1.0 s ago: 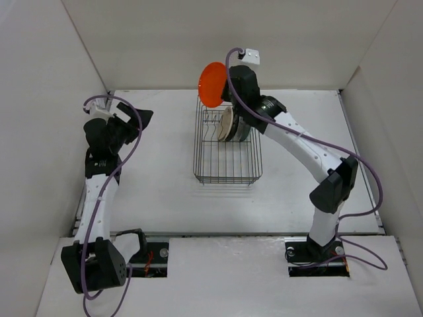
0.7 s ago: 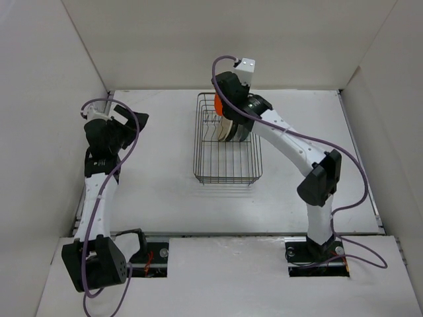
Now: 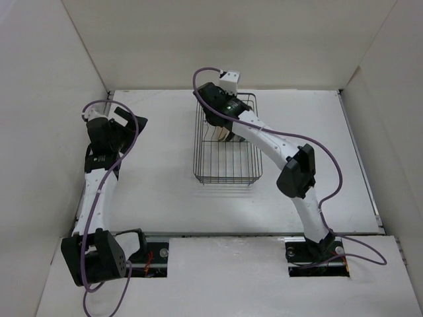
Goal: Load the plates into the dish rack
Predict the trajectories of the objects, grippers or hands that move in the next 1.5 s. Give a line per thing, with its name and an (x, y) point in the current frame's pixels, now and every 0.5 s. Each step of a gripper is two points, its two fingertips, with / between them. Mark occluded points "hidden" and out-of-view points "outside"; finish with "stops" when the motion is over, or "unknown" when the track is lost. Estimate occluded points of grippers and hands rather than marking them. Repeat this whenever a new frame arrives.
robot's right gripper: (231, 105)/(231, 105) (232, 107)/(232, 107) (222, 111)/(234, 112) (221, 98)/(245, 99)

